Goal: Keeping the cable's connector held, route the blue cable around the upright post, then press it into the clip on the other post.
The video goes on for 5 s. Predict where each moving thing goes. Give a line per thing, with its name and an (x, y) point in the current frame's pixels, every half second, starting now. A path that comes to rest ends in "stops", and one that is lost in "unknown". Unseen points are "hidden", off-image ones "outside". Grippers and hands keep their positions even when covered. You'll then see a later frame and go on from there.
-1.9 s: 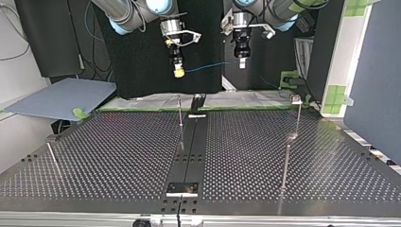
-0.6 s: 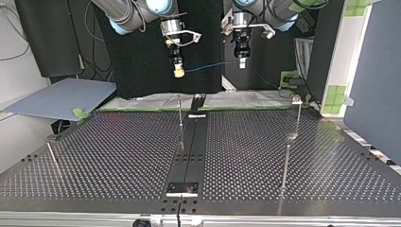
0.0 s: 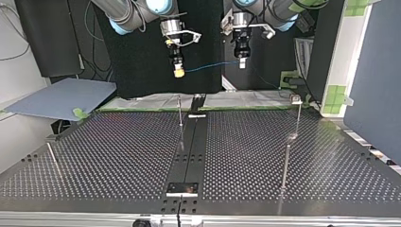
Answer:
blue cable: (233, 63) (233, 63) (233, 63) (233, 63) (233, 63) (233, 63) (233, 62) (232, 62) (232, 64) (233, 69) (236, 81)
robot's left gripper: (241, 66) (241, 66) (241, 66) (241, 66) (241, 66) (241, 66) (241, 66) (243, 63) (243, 64) (246, 69) (248, 85)
robot's right gripper: (179, 72) (179, 72) (179, 72) (179, 72) (179, 72) (178, 71) (178, 66) (178, 66) (177, 67) (176, 79) (181, 95)

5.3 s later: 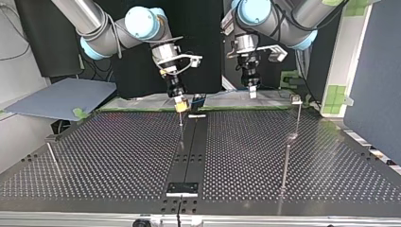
blue cable: (237, 90) (243, 107) (252, 120) (260, 133) (269, 147) (276, 157) (276, 159) (273, 159) (270, 163) (269, 166) (268, 167)
robot's left gripper: (252, 95) (266, 114) (288, 129) (302, 145) (321, 162) (335, 175) (325, 178) (309, 172) (299, 167) (299, 166) (302, 162)
robot's right gripper: (182, 105) (188, 115) (193, 127) (197, 137) (201, 152) (205, 155) (208, 155) (209, 150) (211, 140) (213, 133) (214, 130)

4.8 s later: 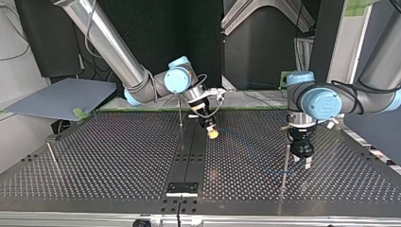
blue cable: (269, 169) (267, 164) (264, 159) (263, 150) (262, 139) (261, 127) (257, 134) (255, 141) (253, 145) stops
robot's left gripper: (302, 163) (294, 157) (291, 156) stops
robot's right gripper: (214, 131) (213, 126) (211, 111) (206, 97) (202, 85) (198, 75) (187, 62) (178, 65) (172, 70) (165, 74) (161, 74)

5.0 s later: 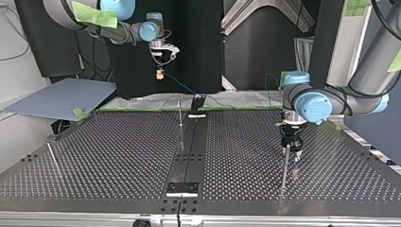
blue cable: (253, 147) (253, 149) (253, 150) (253, 150) (253, 152) (254, 153) (255, 154) stops
robot's left gripper: (291, 155) (291, 155) (289, 147) (287, 143) (290, 138) (289, 138) (285, 134) (278, 126) (273, 123) (270, 119) (268, 113)

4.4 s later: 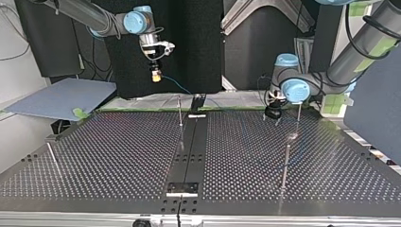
robot's left gripper: (271, 120) (268, 114) (270, 108) (269, 111) (269, 104) (269, 96) (273, 86) (283, 89) (302, 101) (312, 113) (305, 122)

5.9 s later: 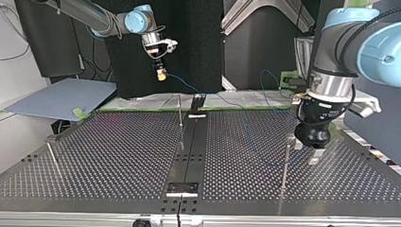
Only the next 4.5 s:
robot's left gripper: (307, 154) (310, 160) (298, 151) (297, 145) (294, 143) (295, 140) (294, 139) (270, 135) (258, 136) (238, 132)

